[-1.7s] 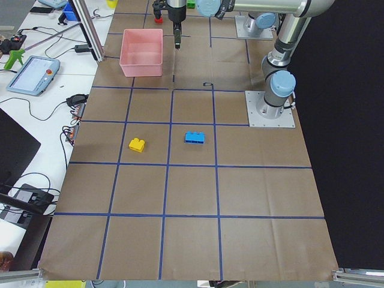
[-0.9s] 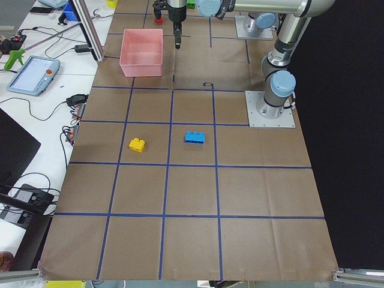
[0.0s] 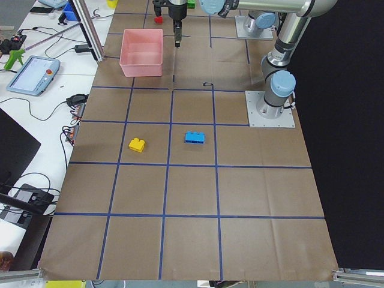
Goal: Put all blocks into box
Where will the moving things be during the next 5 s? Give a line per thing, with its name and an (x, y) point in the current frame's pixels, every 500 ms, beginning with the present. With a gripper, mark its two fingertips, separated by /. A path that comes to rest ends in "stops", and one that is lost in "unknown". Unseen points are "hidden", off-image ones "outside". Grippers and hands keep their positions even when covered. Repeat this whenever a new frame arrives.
robot's left gripper: (177, 54)/(176, 41) (178, 76)/(177, 62) (197, 109)/(196, 92) (200, 123)/(201, 106) (193, 136)/(193, 120) (187, 139)/(187, 124) (188, 144)/(188, 130) (190, 145)/(190, 130) (191, 145)/(191, 130) stops
robot's right gripper: (187, 1)/outside (187, 0)/outside outside outside outside outside outside (189, 1)/outside (189, 4)/outside (191, 6)/(192, 0) (192, 6)/(193, 1)

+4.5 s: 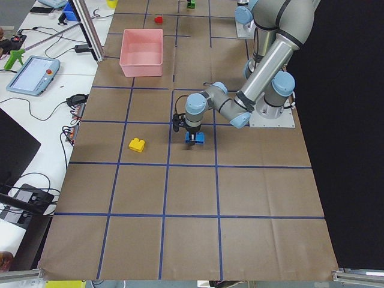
blue block: (194, 138) (188, 134) (182, 130) (165, 112) (152, 90) (146, 71) (141, 52) (137, 60) hidden hidden hidden
green block: (191, 4) (191, 3) (191, 3) hidden hidden hidden hidden (167, 1) hidden hidden hidden
robot's left gripper: (191, 143)/(191, 131) (191, 143)/(191, 133) (184, 141)/(185, 131) (161, 118)/(162, 107) (143, 85)/(143, 75) (135, 52)/(134, 43) (138, 49)/(136, 41) (135, 50)/(133, 39) (125, 58)/(123, 45) (119, 83)/(119, 69) (120, 119)/(124, 103)
robot's right gripper: (191, 6)/(192, 0) (192, 6)/(193, 1) (193, 6)/(193, 1) (193, 3)/outside outside outside outside (169, 1)/outside (165, 14)/(168, 11) (151, 30)/(154, 27) (147, 39)/(151, 36)

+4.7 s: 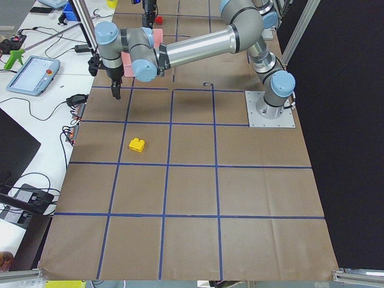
yellow block: (137, 145) (137, 145) (137, 145) (137, 145) (137, 145) (137, 145) (138, 145) (138, 145) (136, 139) (129, 122) (126, 103)
robot's left gripper: (119, 98)/(121, 84) (121, 128)/(126, 112) (127, 139)/(136, 125) (131, 146)/(142, 134) (132, 149)/(142, 136) (132, 151)/(143, 138) (132, 149)/(141, 138) (134, 148)/(140, 140) (130, 147)/(137, 139) (122, 128)/(129, 119) (121, 84)/(124, 75)
robot's right gripper: (148, 35)/(152, 32) (145, 39)/(151, 35) (144, 36)/(149, 32) (148, 18)/(151, 11) (153, 8)/(155, 0) (158, 15)/(160, 7) (158, 21)/(159, 14) (159, 23)/(160, 16) stops

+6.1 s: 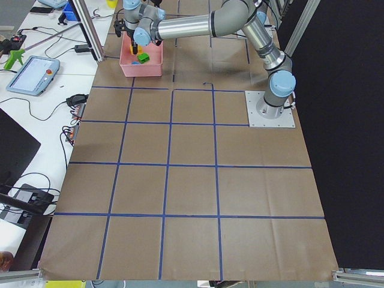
yellow block: (136, 49) (134, 53) (131, 57) stops
red block: hidden hidden hidden hidden (148, 36) (147, 45) (147, 54) stops
robot's left gripper: (136, 54)/(135, 47) (138, 53)/(136, 41) (141, 48)/(140, 36) (164, 45)/(166, 32) (173, 52)/(176, 39) (174, 51)/(176, 39) (174, 49)/(176, 37) stops
robot's right gripper: (158, 19)/(158, 17) (157, 13)/(157, 11) (158, 9)/(158, 6) (153, 21)/(155, 19) (147, 39)/(150, 38) (142, 39)/(147, 37) (141, 36)/(147, 33) (146, 26)/(151, 21) (162, 9)/(164, 1) (179, 7)/outside (184, 3)/outside

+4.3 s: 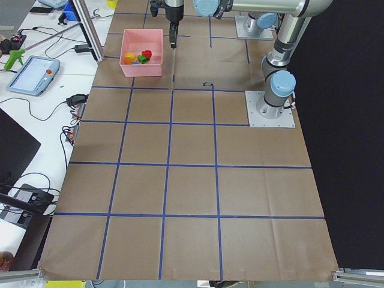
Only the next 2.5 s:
robot's right gripper: (176, 7)/outside (183, 4)/outside (188, 1)/outside (190, 1)/outside stops

